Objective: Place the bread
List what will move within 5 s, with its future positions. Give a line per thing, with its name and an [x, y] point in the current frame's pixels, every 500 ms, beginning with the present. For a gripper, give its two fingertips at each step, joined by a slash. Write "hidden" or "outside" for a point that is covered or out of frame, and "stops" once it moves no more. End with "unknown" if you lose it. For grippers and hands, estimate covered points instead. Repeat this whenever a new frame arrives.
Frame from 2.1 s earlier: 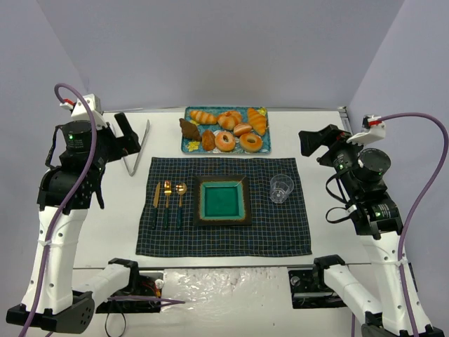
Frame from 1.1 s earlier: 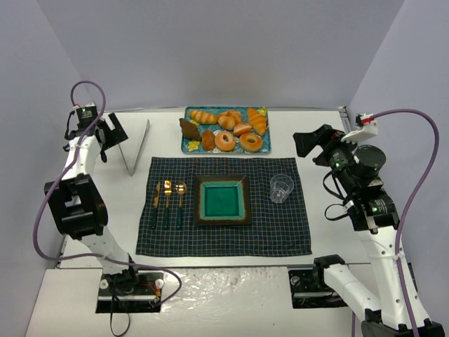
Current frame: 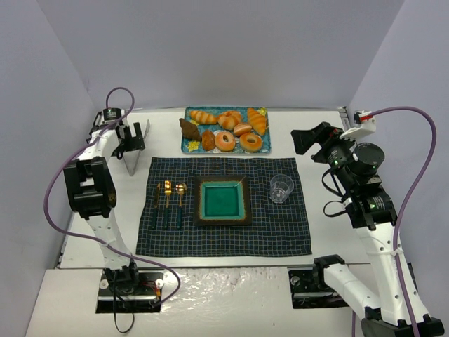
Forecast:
left gripper: [126, 127]/[137, 124] [129, 130]/[139, 128] [131, 132]/[141, 131] [132, 132]/[142, 130] [131, 130]/[141, 127] [127, 131]/[136, 126] [124, 131]/[133, 127] [125, 134]/[133, 130] [128, 136]/[136, 133] stops
right gripper: [298, 151]/[313, 159] [298, 152]/[312, 159] [297, 153]/[311, 160] [297, 153]/[311, 160] [296, 154]/[311, 161] [296, 157]/[311, 164] [296, 158]/[311, 165] [296, 160]/[310, 167] stops

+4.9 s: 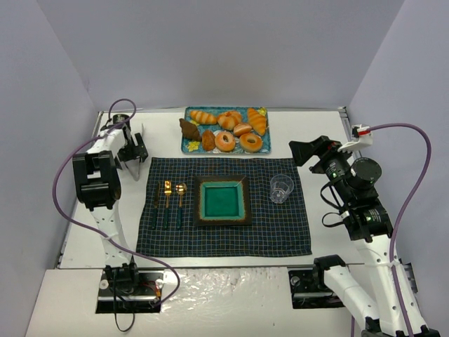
metal tongs: [132, 150] [131, 150] [130, 150] [130, 150] [132, 146] [128, 139] [137, 132] [161, 130] [175, 131] [179, 132] [181, 131]
left gripper: [129, 136]/[138, 133] [128, 136]/[136, 133] [128, 136]/[135, 133] [127, 136]/[134, 134] [127, 131]/[135, 129] [122, 123]/[129, 120] [130, 117]/[137, 115] [154, 113]/[160, 111] [173, 114]/[179, 112] [176, 114]/[182, 113] [178, 112]/[184, 112]
right gripper: [297, 162]/[311, 169] [297, 163]/[310, 170] [296, 164]/[309, 171] [295, 164]/[309, 171] [295, 166]/[309, 173] [295, 166]/[309, 172] [295, 167]/[308, 174] [295, 168]/[308, 175] [296, 170]/[309, 177] stops

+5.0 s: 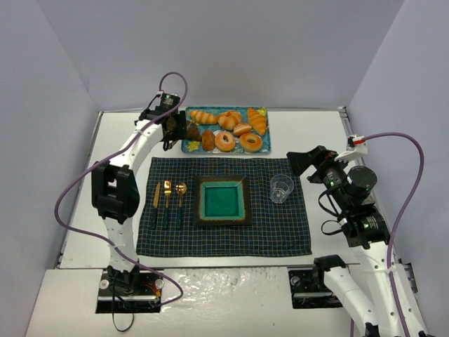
metal tongs: [181, 131] [183, 133] [185, 134] [185, 133] [187, 132] [196, 137] [212, 175] [214, 195] [212, 201] [213, 201] [216, 201]
dark brown croissant: [192, 131] [192, 131] [193, 132] [193, 130] [195, 125] [204, 126] [222, 167] [224, 187] [223, 193] stops
left gripper: [178, 112]/[184, 112] [181, 112]/[187, 112] [183, 114]/[188, 114] [183, 113]/[188, 114] [183, 112]/[188, 113] [189, 119]/[194, 121] [203, 159]/[208, 162] [208, 178]/[214, 181] [208, 183]/[214, 186] [210, 184]/[215, 187] [212, 186]/[217, 190]

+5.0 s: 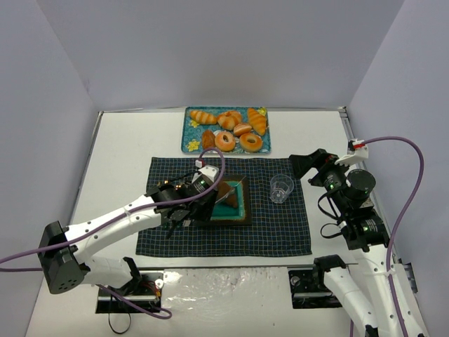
metal tongs: [216, 201] [217, 192] [196, 156] [155, 131] [120, 135] [124, 146] [126, 149] stops
left gripper: [212, 186]/[217, 190] [210, 179]/[216, 183] [191, 142]/[196, 145] [152, 115]/[159, 114] [117, 119]/[124, 117] [122, 129]/[129, 127] [124, 133]/[131, 131] [124, 134]/[133, 131] [123, 133]/[132, 129] [116, 119]/[124, 115] [180, 106]/[194, 103]

